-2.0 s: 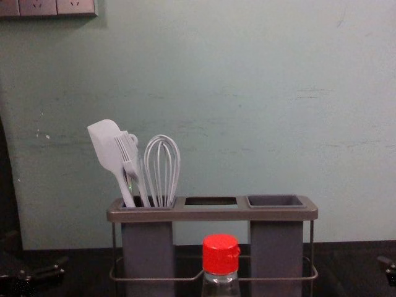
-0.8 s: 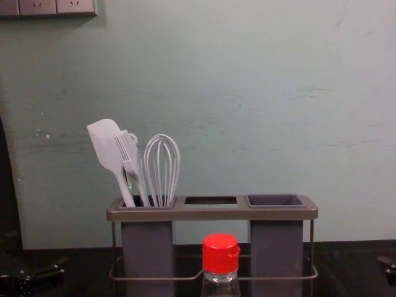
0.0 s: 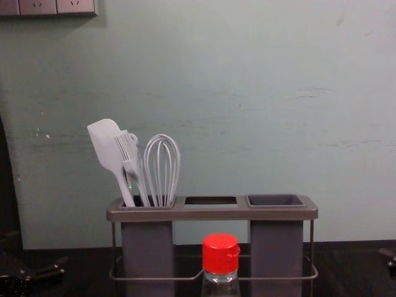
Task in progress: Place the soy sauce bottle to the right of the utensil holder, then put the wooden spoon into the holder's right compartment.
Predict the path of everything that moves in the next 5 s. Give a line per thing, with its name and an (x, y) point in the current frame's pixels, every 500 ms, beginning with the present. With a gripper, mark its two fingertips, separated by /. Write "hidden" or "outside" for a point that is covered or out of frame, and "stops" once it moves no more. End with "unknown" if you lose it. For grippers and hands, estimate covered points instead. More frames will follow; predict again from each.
soy sauce bottle with red cap: (221, 272) (221, 272) (221, 272) (221, 272) (221, 272) (221, 272) (221, 272) (221, 272) (221, 272) (223, 271) (238, 265)
robot's right gripper: (385, 259)/outside (395, 225)/outside outside (363, 266)/(386, 235) (286, 291)/(309, 247) outside/(256, 255) (207, 286)/(235, 242) (198, 281)/(227, 239) (200, 275)/(224, 242) (208, 266)/(220, 250) (214, 249)/(225, 234)

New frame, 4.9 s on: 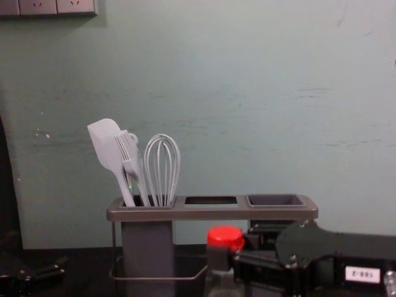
soy sauce bottle with red cap: (225, 267) (289, 255) (353, 243) (385, 247) (380, 247) (358, 243) (351, 244) (351, 247) (352, 250) stops
robot's right gripper: (211, 258)/(222, 243) (245, 201)/(256, 189) (336, 186)/(346, 176) (394, 195)/outside (376, 194)/(388, 186) (352, 188)/(363, 182) (343, 192)/(355, 185) (345, 200)/(356, 192) (343, 203)/(355, 196) (339, 204)/(358, 193) (335, 208)/(365, 190)

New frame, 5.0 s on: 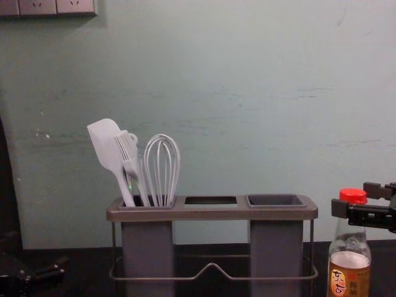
robot's right gripper: (335, 208)/(365, 190) (344, 182)/(376, 162) (340, 151)/(372, 128) (283, 210)/(321, 180) outside/(309, 287) outside outside outside outside outside outside

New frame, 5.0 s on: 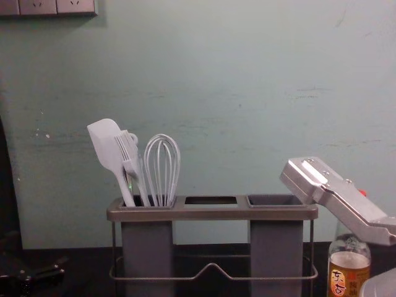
wooden spoon: hidden hidden hidden hidden (272, 290) (289, 253) (312, 159) (299, 97) (275, 94) (261, 108) (253, 123)
robot's right gripper: outside outside outside outside outside (240, 251)/(279, 229) (259, 102)/(300, 90) (247, 31)/(289, 26) (232, 45)/(273, 35) (217, 67)/(255, 53) (208, 86)/(245, 71)

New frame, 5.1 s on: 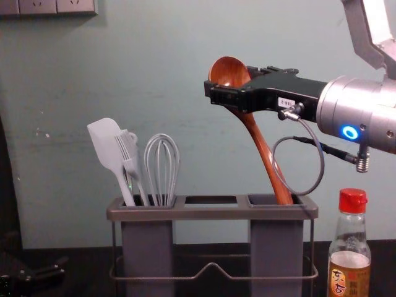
wooden spoon: (252, 126) (260, 132) (267, 137) (273, 164) (273, 192) (271, 200) (266, 202) (260, 202) stops
robot's right gripper: (209, 88)/(245, 73) (221, 95)/(258, 80) (235, 101)/(271, 87) (250, 127)/(283, 113) (251, 157)/(285, 143) (249, 168)/(282, 153) (248, 170)/(281, 155) (246, 173)/(285, 155) (249, 161)/(290, 144) (296, 124)/(346, 109) (368, 139)/outside

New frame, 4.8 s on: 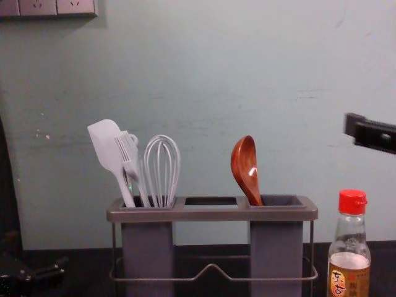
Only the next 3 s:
robot's right gripper: (345, 124)/outside (377, 183)/outside (363, 238)/outside (359, 260)/outside (360, 275)/outside stops

